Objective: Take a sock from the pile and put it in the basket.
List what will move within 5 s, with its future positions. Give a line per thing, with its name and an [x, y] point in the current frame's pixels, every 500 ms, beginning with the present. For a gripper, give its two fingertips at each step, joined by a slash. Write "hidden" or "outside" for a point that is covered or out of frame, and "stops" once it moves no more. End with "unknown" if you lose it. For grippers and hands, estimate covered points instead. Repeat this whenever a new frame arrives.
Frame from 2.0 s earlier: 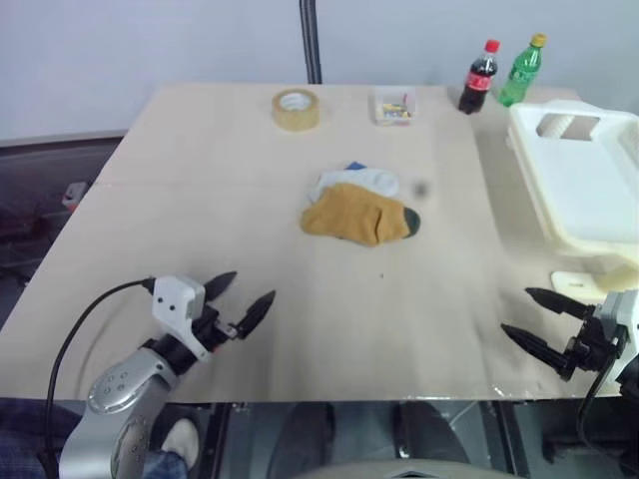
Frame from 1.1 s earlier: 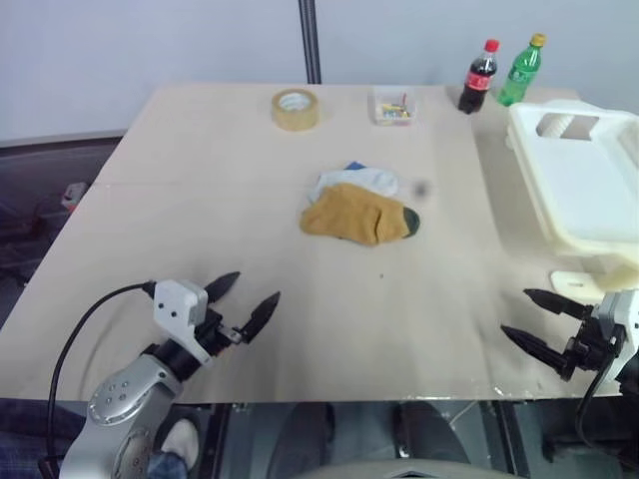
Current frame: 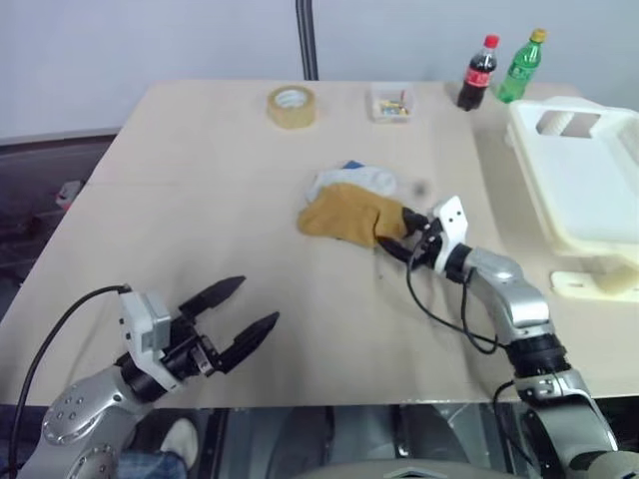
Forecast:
mustard yellow sock: [350, 215] [348, 216] [417, 231] [485, 247] [406, 273] [357, 285] [341, 283] [336, 283] [356, 289] [376, 294] [378, 299]
left gripper: [246, 276]/[280, 312] [242, 280]/[277, 316] [247, 279]/[281, 316] [253, 277]/[285, 315] [269, 289]/[294, 337] [278, 294]/[296, 347] [277, 294]/[296, 345] [277, 291]/[297, 343] stops
right gripper: [375, 237]/[399, 208] [368, 225]/[381, 219] [438, 232]/[449, 227] [508, 239]/[517, 235] [396, 264]/[402, 260] [321, 268]/[337, 259] [401, 283]/[417, 272] [374, 293]/[391, 281] [397, 296]/[410, 287] [419, 298]/[428, 292] [428, 306]/[438, 295]

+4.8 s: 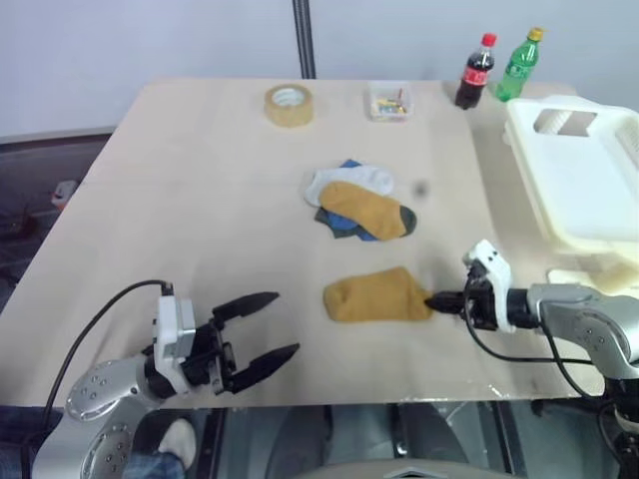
mustard yellow sock: [363, 210] [363, 210] [363, 210] [363, 210] [363, 210] [362, 210] [369, 224] [381, 240] [382, 236] stops
left gripper: [280, 293]/[300, 344] [283, 290]/[303, 341] [281, 290]/[301, 340] [279, 289]/[301, 338] [279, 289]/[301, 338] [279, 289]/[301, 338] [280, 289]/[301, 338] [280, 277]/[303, 320] [307, 245]/[334, 273] [343, 238]/[363, 252] [356, 245]/[363, 249]
right gripper: [423, 302]/[430, 297] [434, 311]/[450, 292] [414, 265]/[433, 252] [390, 232]/[409, 224] [390, 232]/[404, 226] [390, 233]/[399, 229] [398, 247]/[404, 243] [415, 256]/[421, 251] [417, 243]/[423, 240] stops

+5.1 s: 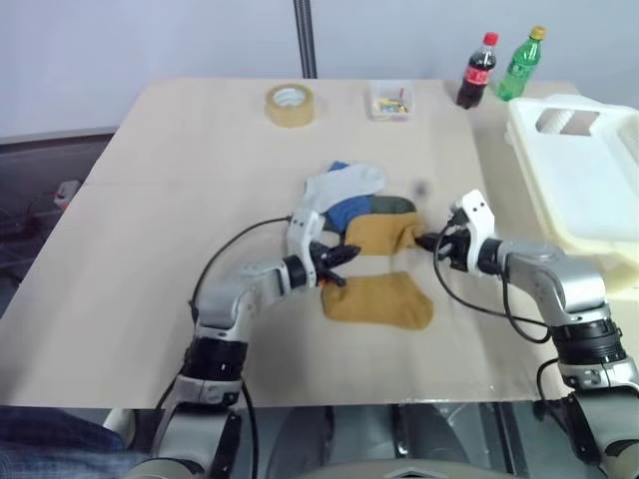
mustard yellow sock: [378, 300] [378, 300] [378, 300] [378, 300] [378, 299] [378, 297] [378, 295] [381, 294] [390, 295] stops
mustard yellow sock: [384, 235] [371, 238] [374, 263] [376, 287] [377, 296] [377, 294] [377, 293] [380, 292] [389, 293] stops
left gripper: [356, 246]/[361, 249] [342, 258]/[347, 260] [340, 280]/[345, 282] [338, 301]/[342, 303] [332, 305]/[340, 308] [319, 296]/[338, 303] [314, 286]/[338, 294] [356, 275]/[363, 278] [372, 266]/[377, 270] [379, 281]/[384, 285] [380, 288]/[385, 292]
right gripper: [414, 241]/[420, 237] [410, 245]/[416, 242] [417, 273]/[428, 264] [424, 300]/[440, 286] [416, 304]/[438, 282] [396, 299]/[416, 272] [378, 294]/[397, 264] stops

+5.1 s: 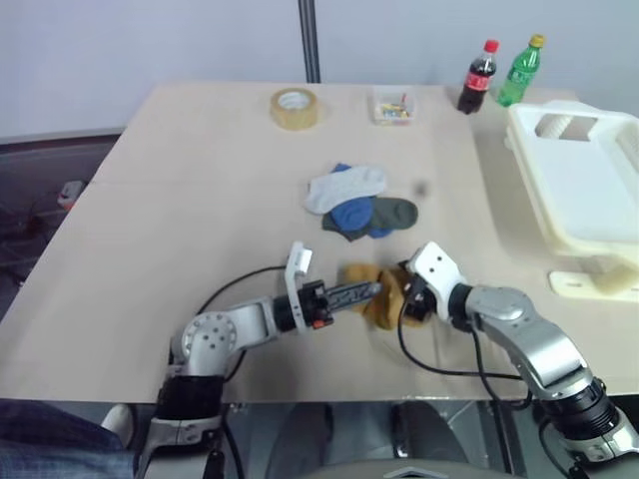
mustard yellow sock: [391, 296] [400, 295] [401, 290] [409, 289] [411, 290] [417, 291] [415, 294] [426, 292] [433, 290] [437, 291] [438, 293]
mustard yellow sock: [390, 294] [400, 293] [401, 287] [409, 285] [411, 287] [416, 288] [415, 291] [425, 289] [432, 287] [437, 289] [438, 291]
left gripper: [377, 284]/[382, 287] [386, 295]/[391, 300] [403, 266]/[408, 270] [402, 260]/[407, 263] [405, 266]/[410, 270] [402, 267]/[407, 271] [405, 271]/[410, 274] [407, 276]/[412, 279] [411, 282]/[416, 285] [421, 294]/[426, 298] [439, 308]/[444, 312]
right gripper: [382, 295]/[398, 263] [389, 286]/[397, 259] [402, 290]/[406, 256] [414, 289]/[416, 255] [415, 298]/[418, 250] [439, 299]/[421, 249] [424, 284]/[423, 246] [435, 278]/[438, 244] [442, 270]/[452, 239] [460, 265]/[484, 242] [429, 272]/[455, 253]

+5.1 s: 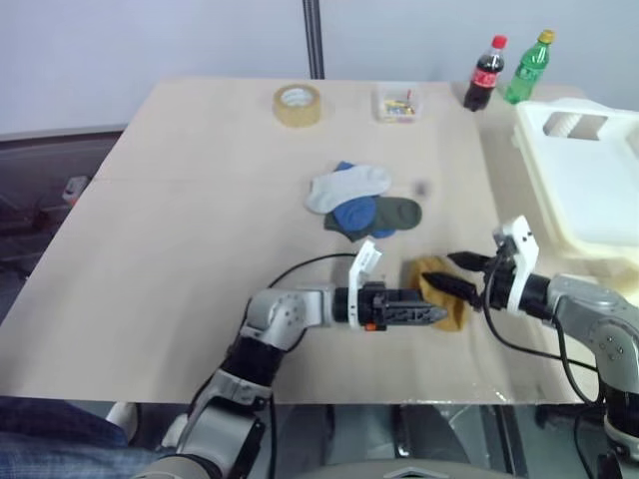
mustard yellow sock: [438, 293] [438, 296] [438, 296] [438, 296] [443, 294] [457, 292] [472, 285] [511, 246] [614, 164] [610, 194] [609, 195]
mustard yellow sock: [438, 291] [438, 294] [438, 294] [438, 294] [443, 292] [456, 290] [471, 283] [510, 244] [613, 162] [610, 192] [609, 193]
left gripper: [442, 310]/[447, 314] [441, 312]/[446, 316] [437, 310]/[442, 315] [436, 307]/[441, 313] [406, 289]/[422, 309] [347, 265]/[370, 299] [304, 245]/[331, 291] [323, 236]/[349, 292] [349, 232]/[374, 287] [344, 232]/[368, 283] [316, 250]/[344, 290]
right gripper: [420, 274]/[446, 255] [425, 290]/[451, 272] [428, 289]/[451, 275] [432, 289]/[449, 278] [439, 286]/[453, 278] [452, 284]/[468, 273] [467, 277]/[484, 265] [508, 238]/[524, 227] [616, 161]/[624, 157] [583, 183]/[604, 169] [523, 214]/[556, 187]

